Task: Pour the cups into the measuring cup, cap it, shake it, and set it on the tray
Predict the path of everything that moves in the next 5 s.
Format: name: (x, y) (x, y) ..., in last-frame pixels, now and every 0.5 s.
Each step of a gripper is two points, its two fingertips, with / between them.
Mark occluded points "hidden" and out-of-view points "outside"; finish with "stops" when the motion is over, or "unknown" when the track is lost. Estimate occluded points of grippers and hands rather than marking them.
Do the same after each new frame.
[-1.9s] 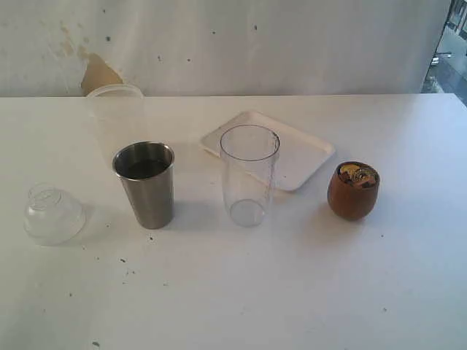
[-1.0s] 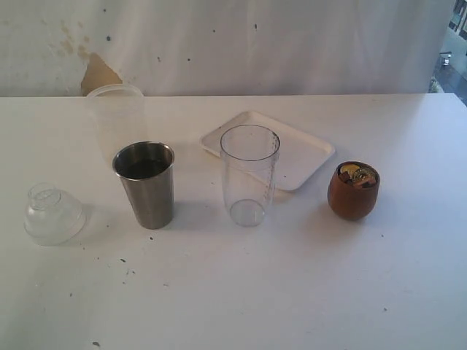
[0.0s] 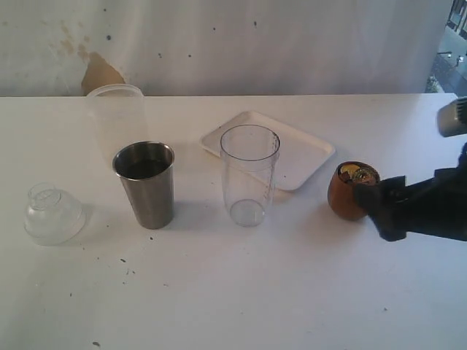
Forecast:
brown wooden cup: (353, 191) (353, 191) (353, 191) (354, 191) (354, 190) (360, 190) (330, 124) (310, 79) (293, 81) (281, 80) (274, 79)
gold coins and brown pieces: (356, 181) (356, 181) (356, 181) (356, 181) (356, 181) hidden (333, 122) hidden hidden (267, 84) (264, 83)
robot's right gripper: (355, 194)/(432, 179) (339, 187)/(410, 175) (331, 200)/(396, 188) (331, 190)/(394, 183) (327, 187)/(389, 177) (337, 192)/(384, 186) (304, 124)/(349, 98) (288, 104)/(320, 60) (279, 114)/(294, 62) (284, 108)/(284, 53) (285, 101)/(272, 49)

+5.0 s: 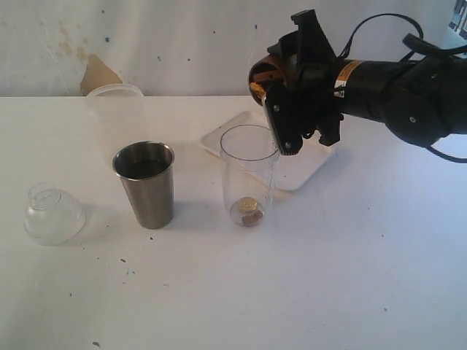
brown wooden cup: (274, 79) (266, 85) (264, 92) (262, 94) (258, 96) (257, 100) (256, 100) (255, 99) (257, 92) (269, 62) (331, 86)
gold coins and brown pieces: (264, 83) (256, 108) (250, 195) (247, 205) (247, 207) (247, 207) (247, 207) stops
robot's right gripper: (285, 101)/(272, 49) (281, 105)/(260, 58) (281, 107)/(256, 65) (281, 103)/(249, 68) (274, 102)/(240, 70) (276, 104)/(240, 75) (276, 102)/(237, 81) (275, 100)/(236, 77) (270, 106)/(242, 66) (239, 81)/(274, 38) (320, 90)/(366, 82)

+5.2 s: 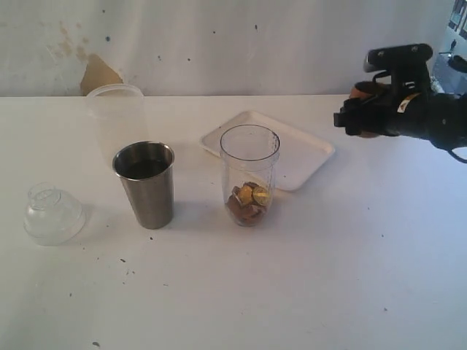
brown wooden cup: (369, 110) (357, 146) (359, 155) stops
robot's right gripper: (341, 117)/(386, 111) (334, 152)/(374, 141) (330, 154)/(383, 140) (352, 89)/(411, 72) (435, 34)/(436, 34) outside outside outside outside stops

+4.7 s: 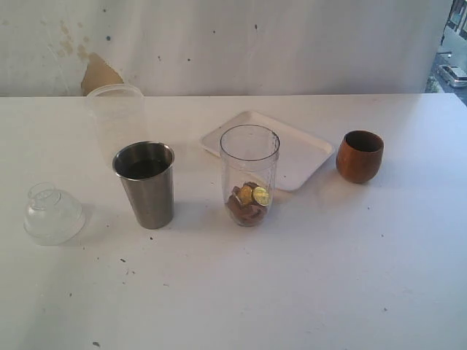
steel cup: (145, 184) (145, 184) (145, 184) (145, 184) (145, 184) (145, 183) (155, 160) (173, 122) (191, 85) (210, 96) (217, 78)
robot's left gripper: outside outside (3, 176)/(54, 194) (105, 187)/(145, 215) (125, 181)/(162, 203) (145, 172)/(177, 197) (150, 170)/(176, 191) (192, 77)/(221, 104) (194, 60)/(219, 95) (205, 85)/(228, 119) (213, 68)/(234, 106)

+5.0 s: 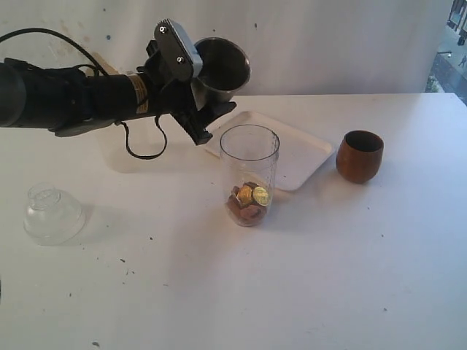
steel cup: (217, 78) (221, 82) (223, 86) (225, 90) (225, 93) (227, 86) (229, 79) (220, 57) (153, 20) (49, 48) (13, 123)
gold coins and brown pieces: (248, 203) (248, 203) (248, 203) (248, 203) (248, 203) (248, 201) (248, 198) (247, 196) (247, 193) stops
robot's left gripper: (213, 68)/(234, 106) (217, 68)/(233, 110) (220, 68)/(231, 113) (223, 67)/(228, 114) (224, 66)/(226, 113) (226, 60)/(225, 107) (227, 56)/(224, 103) (230, 40)/(251, 85) outside/(215, 10) outside/(37, 20) (13, 129)/(52, 129)

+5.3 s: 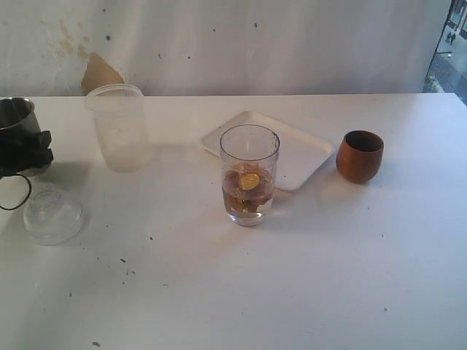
clear dome lid: (54, 215) (54, 215) (54, 215) (54, 215) (55, 215) (77, 189) (113, 147) (156, 123) (207, 125) (248, 125) (248, 121)
robot's left gripper: (10, 135)/(49, 135) (1, 129)/(56, 131) outside/(38, 101) outside/(47, 150) (5, 191)/(63, 193) (33, 201)/(72, 203) (63, 145)/(86, 152) (154, 53)/(180, 61) (228, 84)/(253, 93) (232, 105)/(256, 115) (236, 91)/(260, 103)

